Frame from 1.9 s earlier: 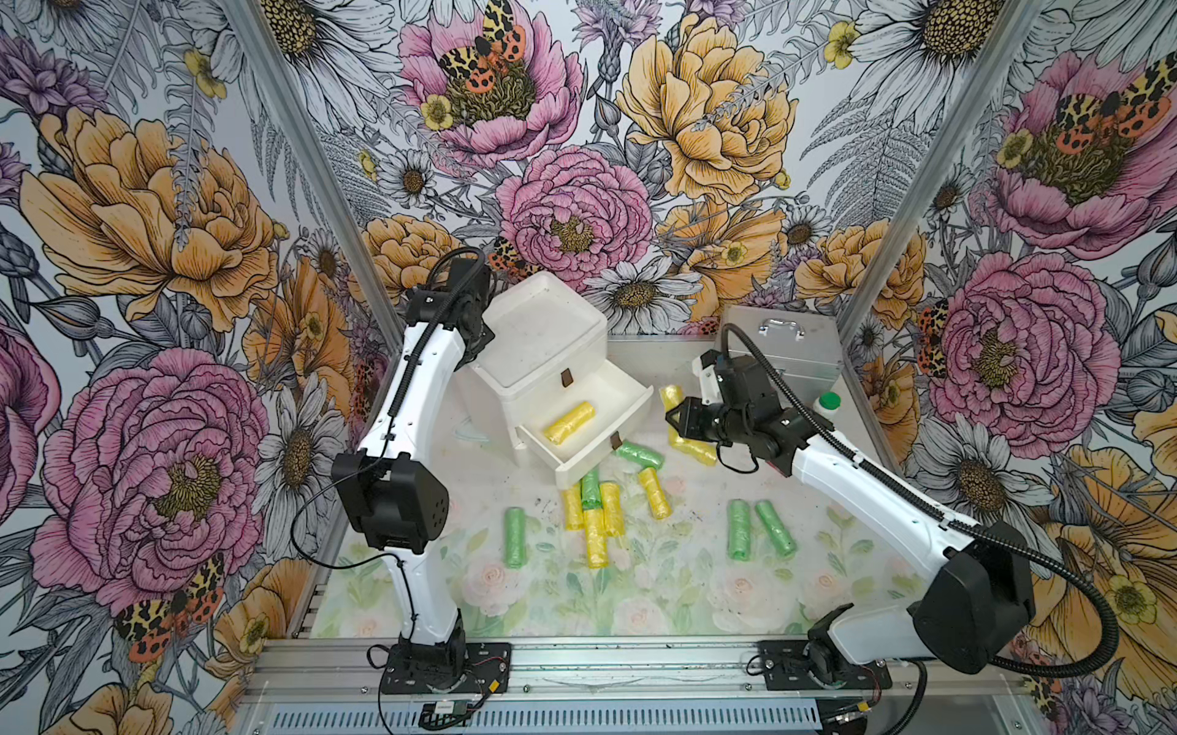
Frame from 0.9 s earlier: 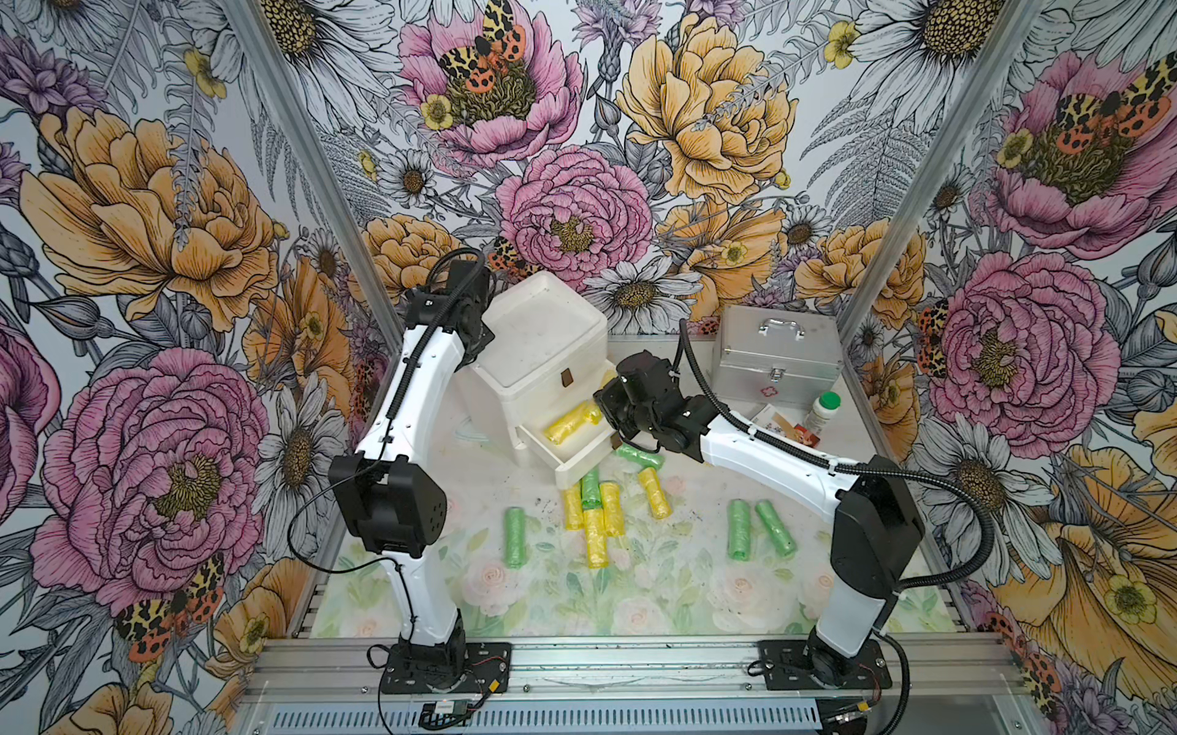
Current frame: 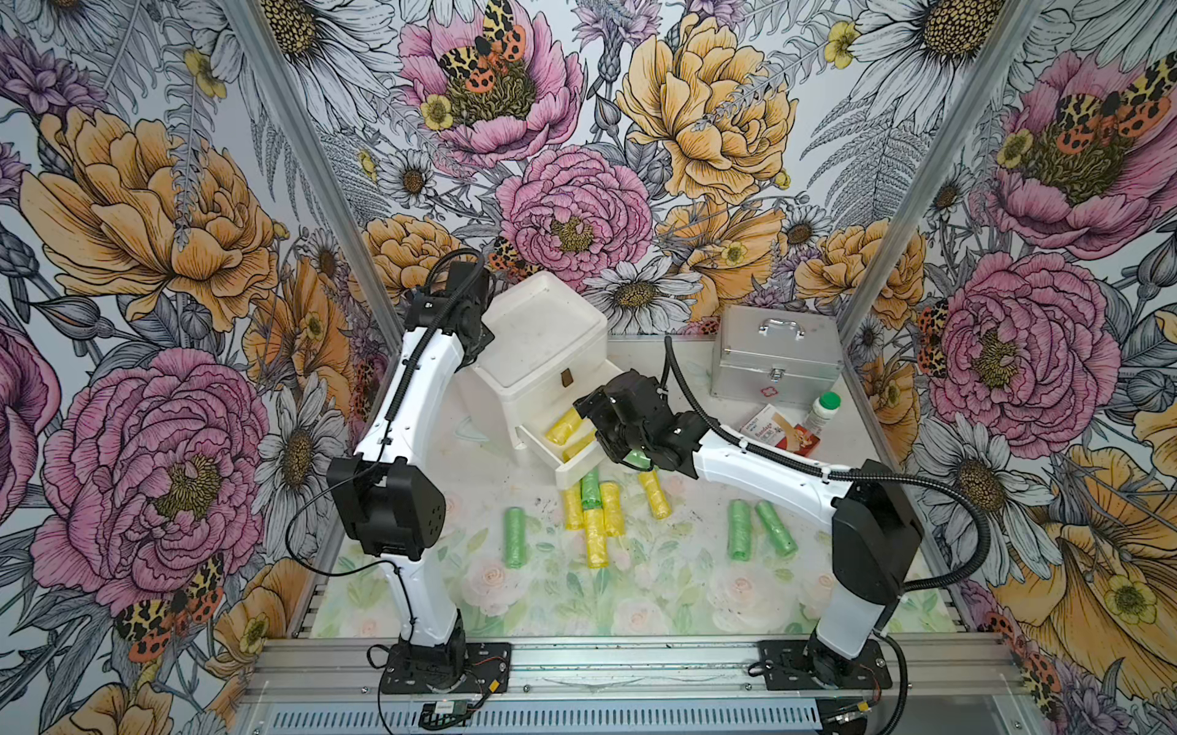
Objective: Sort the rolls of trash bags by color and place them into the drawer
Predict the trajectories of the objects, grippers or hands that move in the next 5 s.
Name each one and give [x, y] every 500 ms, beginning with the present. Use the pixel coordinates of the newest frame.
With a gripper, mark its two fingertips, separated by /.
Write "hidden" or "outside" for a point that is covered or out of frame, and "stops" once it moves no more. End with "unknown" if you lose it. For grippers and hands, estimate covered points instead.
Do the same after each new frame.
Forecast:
yellow trash bag roll: [655, 492] [655, 492] [655, 492] [655, 492] [655, 492] [655, 492] [655, 492] [655, 492] [661, 484] [647, 406] [616, 391]
right gripper: [574, 404]/[596, 443] [590, 399]/[616, 435] [625, 380]/[651, 424] [621, 386]/[650, 427] [627, 415]/[655, 443] [635, 458]/[661, 469] [642, 492]/[665, 488] [643, 491]/[664, 486] [651, 480]/[670, 479] [640, 398]/[654, 409] [613, 381]/[623, 394]

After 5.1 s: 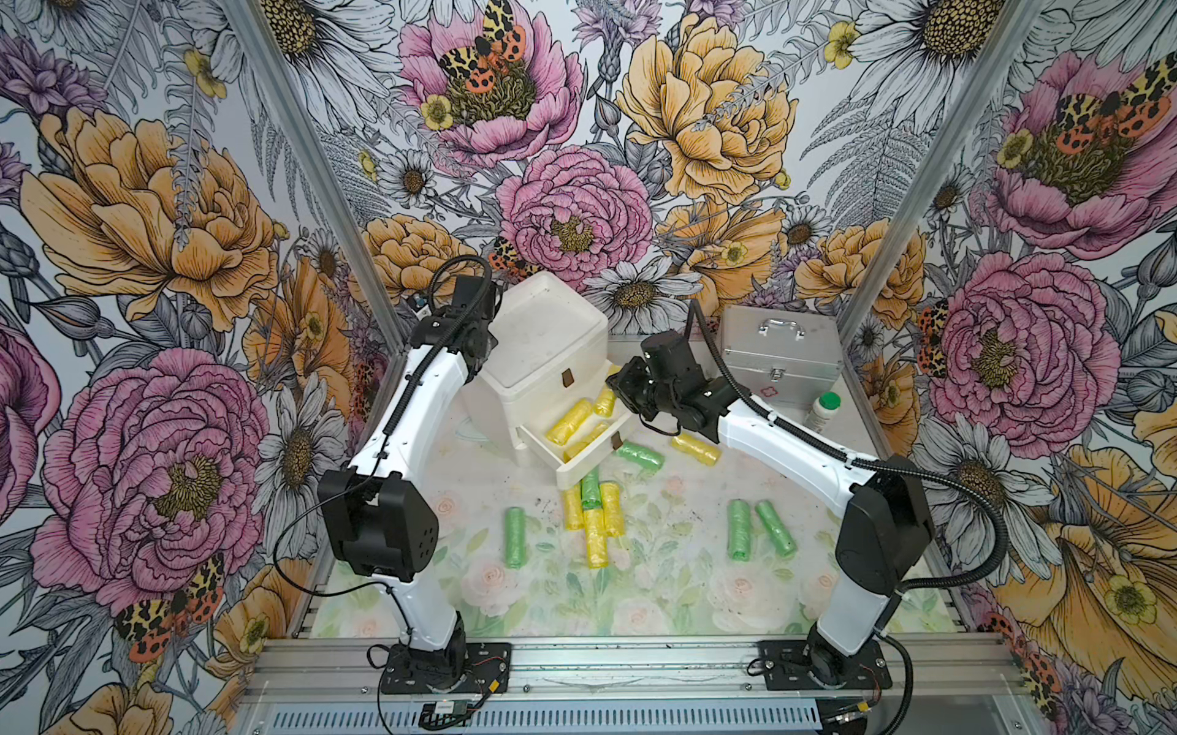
yellow trash bag roll: [609, 391] [583, 404] [570, 402] stops
yellow trash bag roll: [693, 447] [693, 447] [693, 447] [693, 447] [693, 447] [693, 447] [693, 447] [692, 447] [690, 437] [677, 409] [636, 393]
right gripper: [607, 382]/[616, 395] [584, 388]/[593, 403] [572, 386]/[587, 408] [570, 386]/[588, 413] [645, 364]/[660, 388] [676, 425]/[691, 446] [684, 437]/[697, 456] [686, 438]/[697, 455] [687, 431]/[698, 438] [673, 408]/[686, 408] [631, 391]/[644, 401]

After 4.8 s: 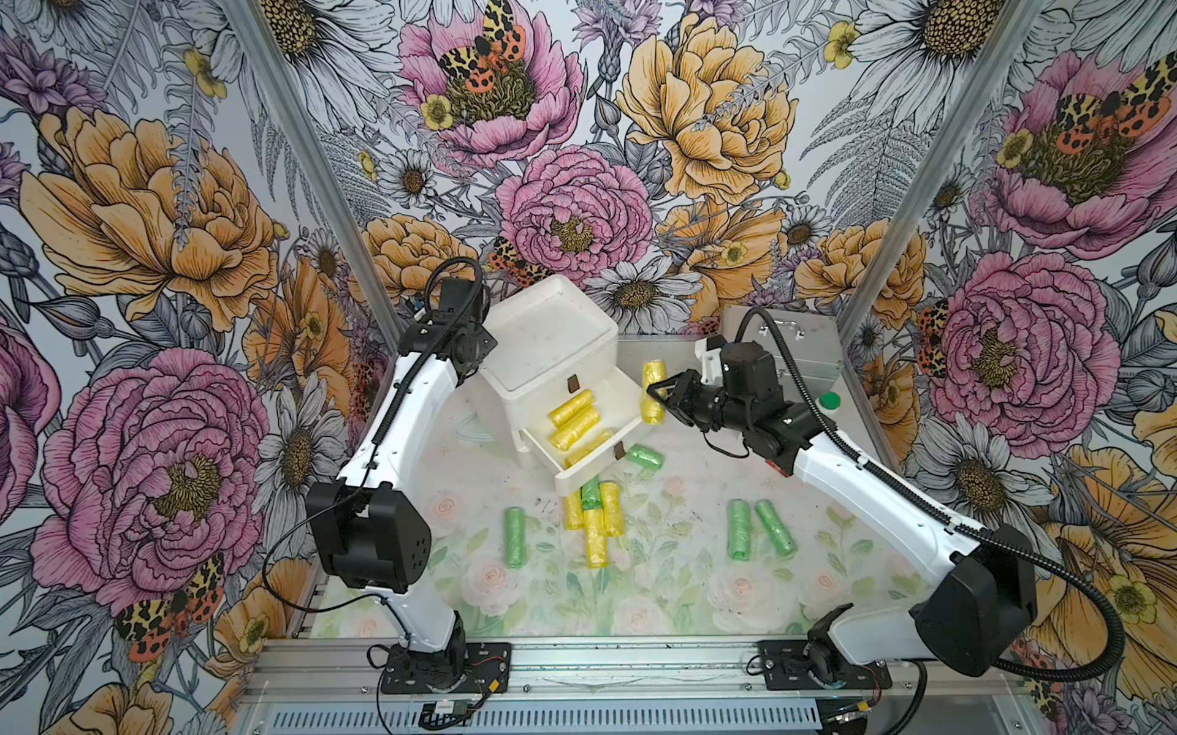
yellow trash bag roll: [653, 391] [603, 395] [583, 402] [564, 414] [554, 422] stops
yellow trash bag roll: [596, 537] [596, 537] [596, 537] [596, 537] [596, 537] [596, 537] [596, 537] [597, 536] [599, 534] [602, 532] [619, 467]
right gripper: [647, 390]/[660, 399] [598, 393]/[611, 404] [577, 398]/[590, 411] [564, 402]/[575, 422] [559, 396]/[576, 426] [604, 438]/[618, 465] [606, 525]/[618, 544] [581, 533]/[609, 540] [587, 534]/[611, 539] [593, 534]/[613, 539] [609, 467]/[625, 475]

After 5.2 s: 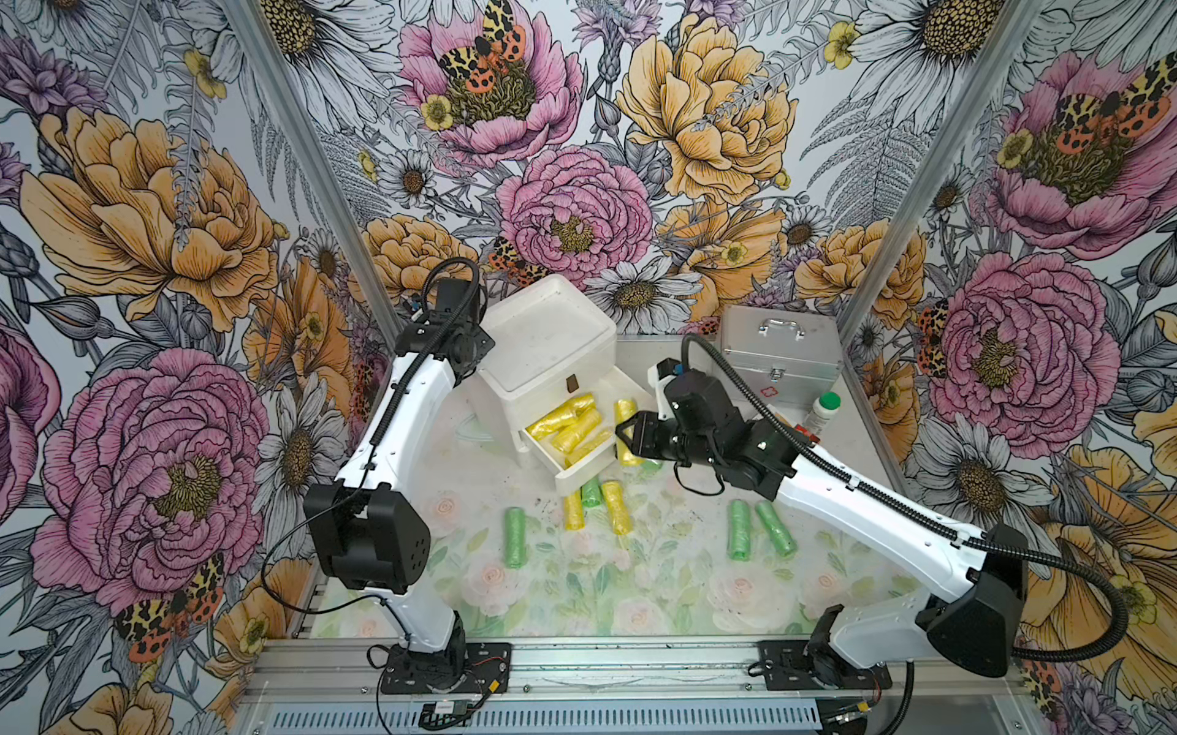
yellow trash bag roll: [627, 432] [636, 391] [612, 390] [612, 396] [615, 405] stops
yellow trash bag roll: [616, 507] [616, 507] [616, 507] [616, 507] [616, 507] [616, 507] [616, 507] [616, 507] [616, 507] [623, 502] [657, 474]
right gripper: [616, 430]/[631, 439] [627, 387]/[639, 398] [605, 384]/[618, 397] [599, 385]/[615, 402] [593, 382]/[617, 409] [597, 394]/[620, 422] [623, 459]/[633, 481] [615, 485]/[631, 496] [607, 509]/[629, 509] [616, 505]/[634, 505] [649, 482]/[666, 486]

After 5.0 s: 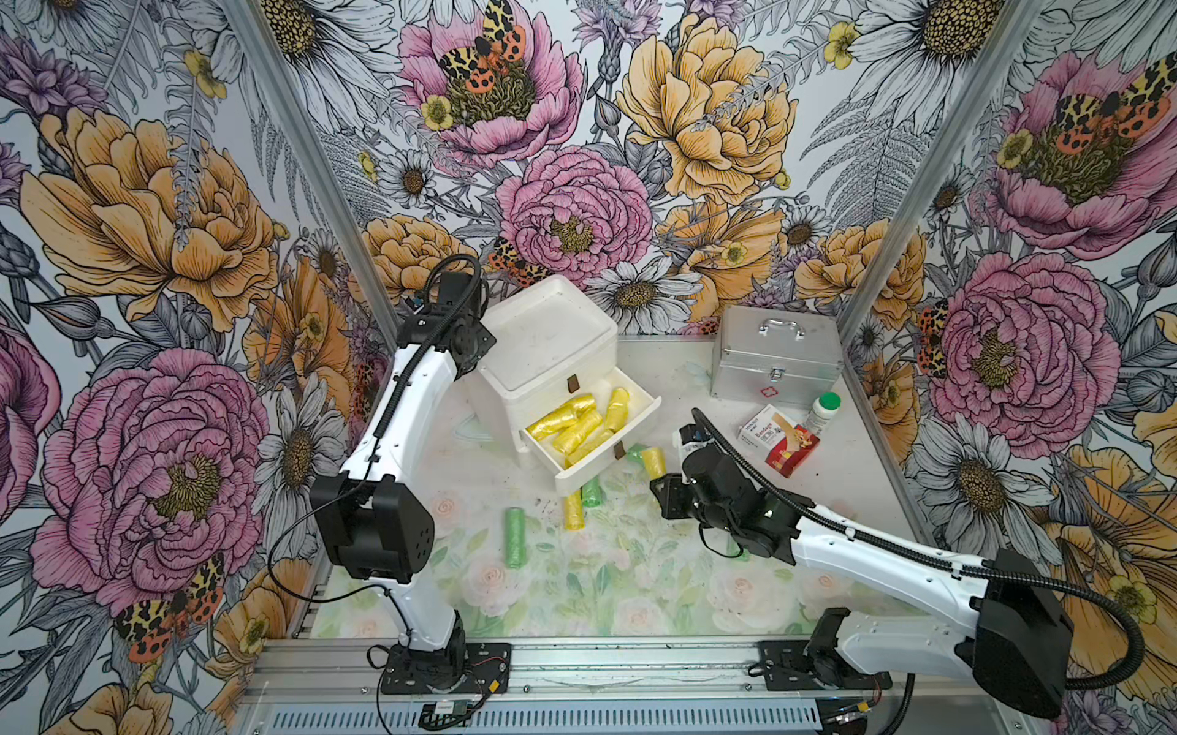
yellow trash bag roll: [657, 478] [642, 428] [612, 395] [607, 396] [603, 399] [603, 399] [598, 396] [590, 393] stops
right gripper: [649, 485]/[666, 489] [634, 433]/[649, 442] [604, 399]/[619, 406] [599, 397]/[616, 407] [591, 385]/[618, 410] [615, 421]/[631, 446] [609, 450]/[620, 475] [591, 475]/[601, 501] [572, 495]/[588, 513] [559, 503]/[584, 512] [555, 506]/[583, 512]

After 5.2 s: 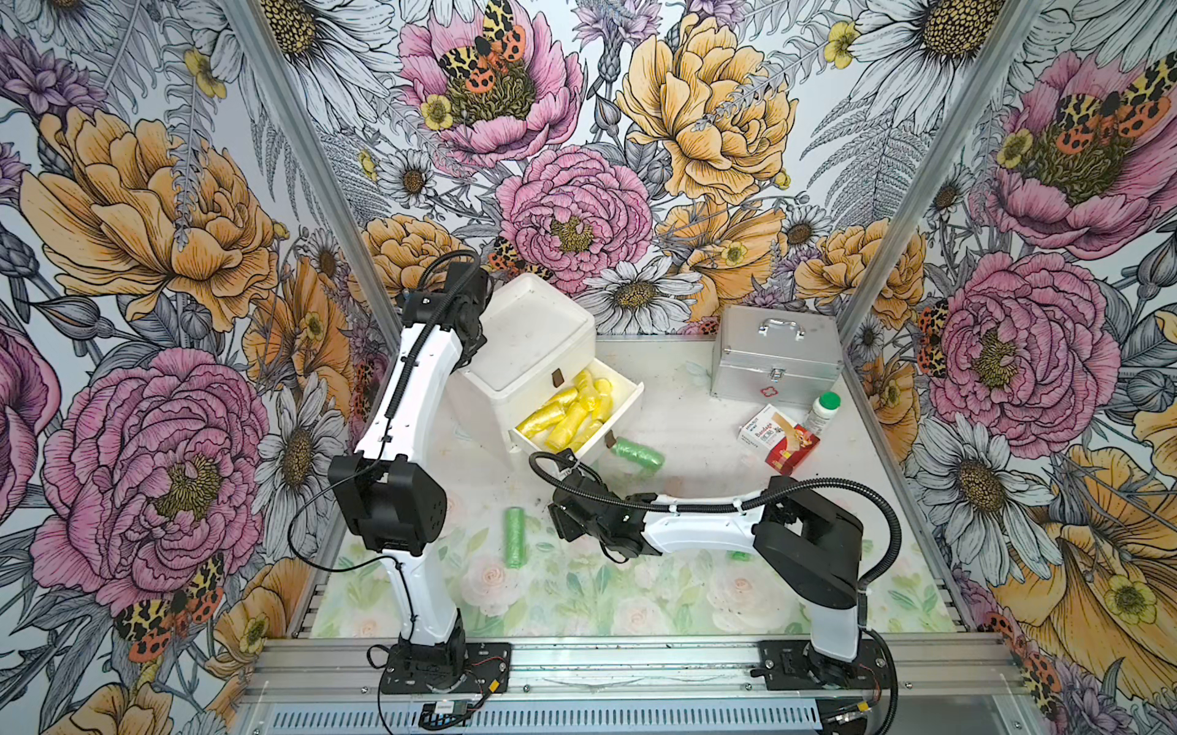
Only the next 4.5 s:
yellow trash bag roll: hidden hidden [575, 505] [586, 509] [612, 522] [626, 530] [626, 531] [627, 531] stops
right gripper: [554, 509]/[583, 513] [558, 514]/[584, 515] [562, 518]/[586, 518] [576, 523]/[597, 524] [606, 534]/[625, 535] [630, 536]/[643, 549] [626, 525]/[641, 544] [620, 524]/[640, 534] stops

